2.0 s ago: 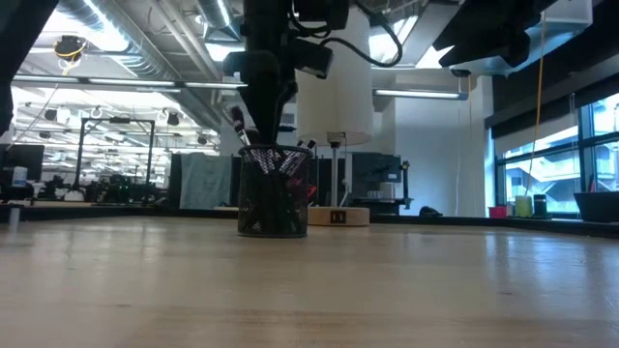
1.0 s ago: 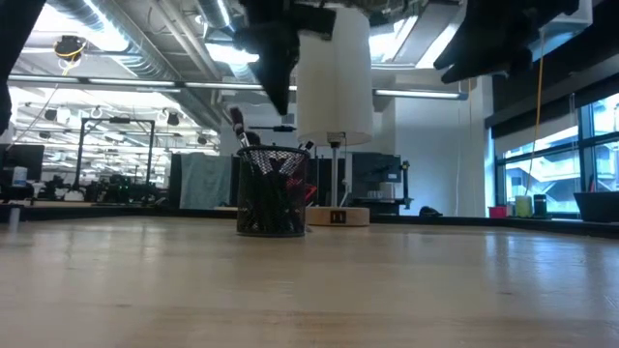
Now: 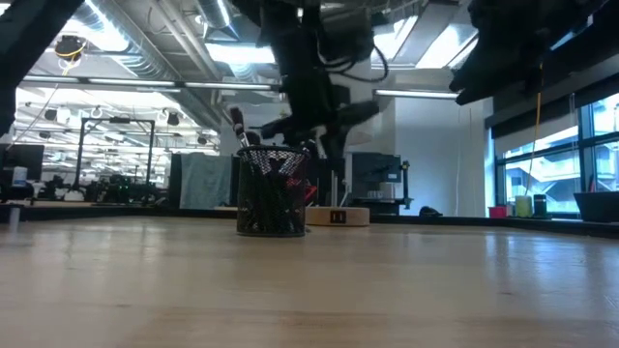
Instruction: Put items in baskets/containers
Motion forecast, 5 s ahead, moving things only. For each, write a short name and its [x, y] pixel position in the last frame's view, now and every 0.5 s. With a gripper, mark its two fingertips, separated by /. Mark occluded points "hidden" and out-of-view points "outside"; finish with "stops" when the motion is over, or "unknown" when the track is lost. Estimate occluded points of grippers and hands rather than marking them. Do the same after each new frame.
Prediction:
slim black makeup brush: [293, 228] [301, 228] [317, 227] [328, 220] [340, 185] [328, 124] [313, 89] [312, 86] [311, 42] [292, 81] [272, 121]
robot's left gripper: [323, 176]/[339, 176] [305, 212]/[323, 215] [304, 230]/[317, 233] [312, 232]/[314, 233] [361, 168]/[362, 169] [308, 93]/[307, 94] [305, 81]/[303, 82] [299, 78]/[297, 79] [300, 34]/[298, 35] [307, 34]/[304, 35] [269, 95]/[266, 95]
robot's right gripper: [451, 90]/[458, 102] [458, 77]/[463, 91] stops

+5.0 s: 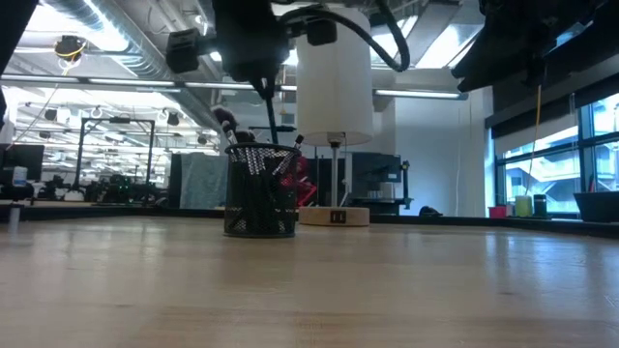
slim black makeup brush: [272, 121] [256, 142] [260, 175] stops
robot's left gripper: [269, 95]/[266, 95] [251, 110]/[245, 111] [250, 117]/[227, 122] [264, 47]/[256, 50] outside [230, 24]/[230, 23] [216, 44]/[216, 44] [191, 56]/[191, 56] [185, 66]/[185, 66] [183, 72]/[182, 72] [180, 86]/[180, 86]
robot's right gripper: [455, 74]/[460, 88] [455, 74]/[460, 88] [455, 74]/[461, 88] [434, 60]/[440, 75] outside/[394, 7] outside outside [508, 31]/[508, 31] [502, 59]/[502, 59] stops

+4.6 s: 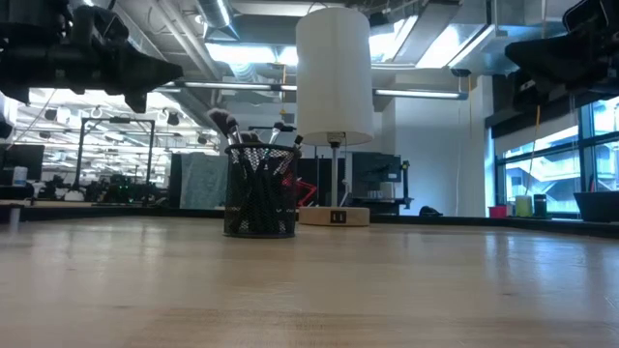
robot's left gripper: [184, 73]/[184, 73] [177, 84]/[176, 84] [168, 89]/[168, 89] stops

